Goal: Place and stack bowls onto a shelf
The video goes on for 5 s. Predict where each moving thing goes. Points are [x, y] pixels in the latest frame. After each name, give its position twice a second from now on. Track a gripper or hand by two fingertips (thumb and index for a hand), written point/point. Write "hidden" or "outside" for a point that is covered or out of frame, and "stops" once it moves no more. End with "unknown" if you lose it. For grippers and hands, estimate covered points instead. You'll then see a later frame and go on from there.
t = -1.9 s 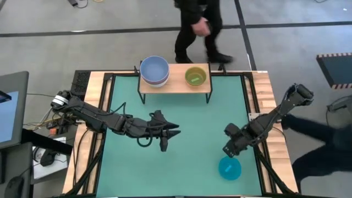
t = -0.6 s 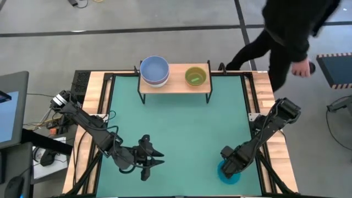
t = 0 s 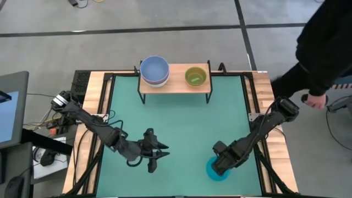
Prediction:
translucent blue bowl: [218, 169] [199, 150] [197, 133] [196, 123] [197, 112] [197, 105] [196, 100] [196, 95] [195, 93] [194, 90] [194, 77]
human hand on the right: [325, 103]/[321, 108] [336, 113]/[332, 119] outside outside outside outside outside outside outside outside outside
robot's left gripper: [169, 148]/[170, 153] [183, 137]/[183, 142] [192, 117]/[194, 122] [193, 109]/[194, 114] [194, 98]/[196, 102] [194, 93]/[195, 98] [193, 85]/[193, 89] [192, 84]/[192, 85] [189, 80]/[190, 85] [189, 80]/[189, 80] [184, 60]/[184, 60]
robot's right gripper: [225, 161]/[226, 160] [207, 141]/[207, 140] [203, 119]/[203, 119] [203, 111]/[203, 111] [205, 100]/[205, 99] [205, 93]/[205, 92] [202, 89]/[202, 88] [200, 85]/[201, 84] [200, 83]/[200, 82] [198, 81]/[199, 79] [206, 73]/[211, 68]

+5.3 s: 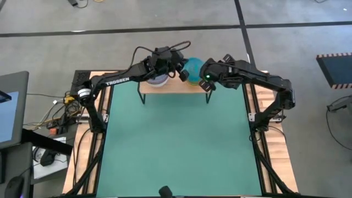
robot's left gripper: [187, 59]/[187, 59] [191, 64]/[191, 64] [189, 64]/[190, 67] [190, 54]/[192, 58] [200, 55]/[200, 57] [203, 75]/[203, 75] [182, 91]/[182, 91] [178, 93]/[178, 93] [162, 109]/[162, 109] [148, 116]/[148, 116] [139, 114]/[139, 114]
robot's right gripper: [209, 72]/[214, 66] [217, 66]/[224, 62] [218, 65]/[225, 61] [217, 73]/[223, 69] [215, 91]/[217, 89] [207, 108]/[207, 108] [210, 117]/[211, 116] [211, 119]/[211, 119] [222, 121]/[222, 121] [229, 117]/[229, 117] [229, 119]/[229, 118]

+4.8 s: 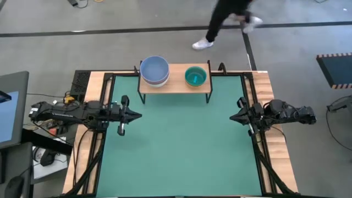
robot's left gripper: [142, 116]/[142, 116] [136, 115]/[136, 115] [133, 116]/[133, 116] [134, 117]/[134, 117] [136, 119]/[136, 119] [138, 121]/[138, 121] [138, 123]/[138, 123] stops
robot's right gripper: [230, 118]/[230, 118] [229, 118]/[229, 118] [227, 119]/[227, 119] [224, 118]/[224, 118] [223, 116]/[223, 116] [223, 119]/[223, 119] [221, 122]/[221, 122] stops

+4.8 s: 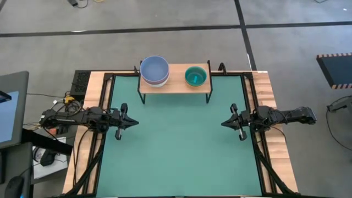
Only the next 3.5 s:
human hand on the left: outside outside [4, 178]/[13, 183] [5, 178]/[14, 181] [7, 179]/[15, 180] [12, 174]/[21, 178] [13, 178]/[21, 179] [13, 178]/[20, 180]

